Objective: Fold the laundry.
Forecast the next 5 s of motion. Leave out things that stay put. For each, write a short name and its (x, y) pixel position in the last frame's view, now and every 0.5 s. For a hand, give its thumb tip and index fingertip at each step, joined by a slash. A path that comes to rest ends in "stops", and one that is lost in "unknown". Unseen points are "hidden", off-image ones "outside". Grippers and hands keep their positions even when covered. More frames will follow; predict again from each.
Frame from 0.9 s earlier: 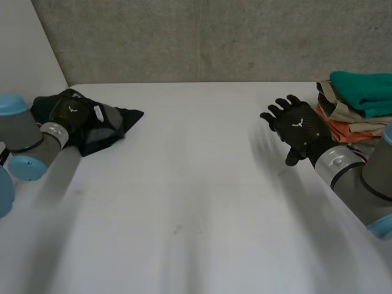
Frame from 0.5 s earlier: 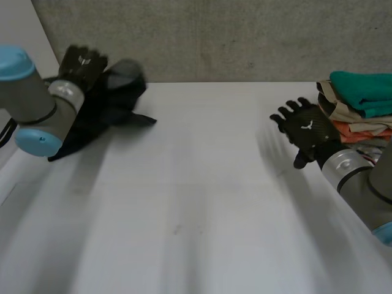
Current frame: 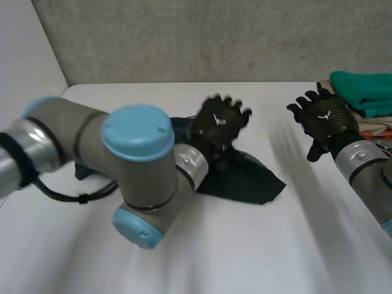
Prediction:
dark navy shorts: (183, 159) (182, 159) (188, 163) (224, 185) (233, 199) (217, 150) (211, 136) (206, 129) (208, 146) (209, 156) (207, 150)
left robot hand: (222, 165)/(249, 112) (101, 136)/(113, 91) (106, 156)/(116, 142) (130, 183)/(151, 150) (109, 203)/(125, 167) (104, 113)/(113, 97) (99, 59)/(111, 46) (101, 34)/(114, 20) (129, 127)/(138, 94) (148, 235)/(159, 199) (149, 201)/(156, 186)
right robot hand: (311, 159)/(288, 107) (255, 161)/(239, 114) (236, 155)/(220, 133) (309, 187)/(271, 149) (252, 165)/(233, 146) (260, 92)/(249, 70) (288, 68)/(274, 48) (309, 63)/(293, 42) (308, 134)/(286, 103) (304, 192)/(279, 156) (294, 183)/(277, 164)

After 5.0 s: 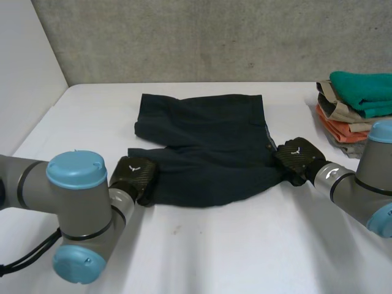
dark navy shorts: (207, 150) (216, 159) (224, 160) (232, 160) (233, 163) (229, 167) (225, 171) (224, 174) (224, 173) (220, 165) (216, 158)
left robot hand: (149, 201)/(156, 186) (130, 211)/(144, 190) (152, 169)/(163, 141) (173, 127)/(182, 92) (183, 115)/(192, 70) (185, 122)/(195, 66) (186, 130)/(199, 61) (187, 154)/(197, 106) (191, 169)/(203, 143) (203, 153)/(230, 118) (214, 138)/(257, 94)
right robot hand: (294, 183)/(277, 164) (309, 200)/(290, 179) (306, 173)/(289, 145) (302, 146)/(289, 112) (291, 138)/(277, 98) (275, 145)/(257, 97) (259, 151)/(238, 96) (257, 168)/(238, 117) (257, 180)/(243, 140) (247, 174)/(233, 144) (236, 168)/(224, 149)

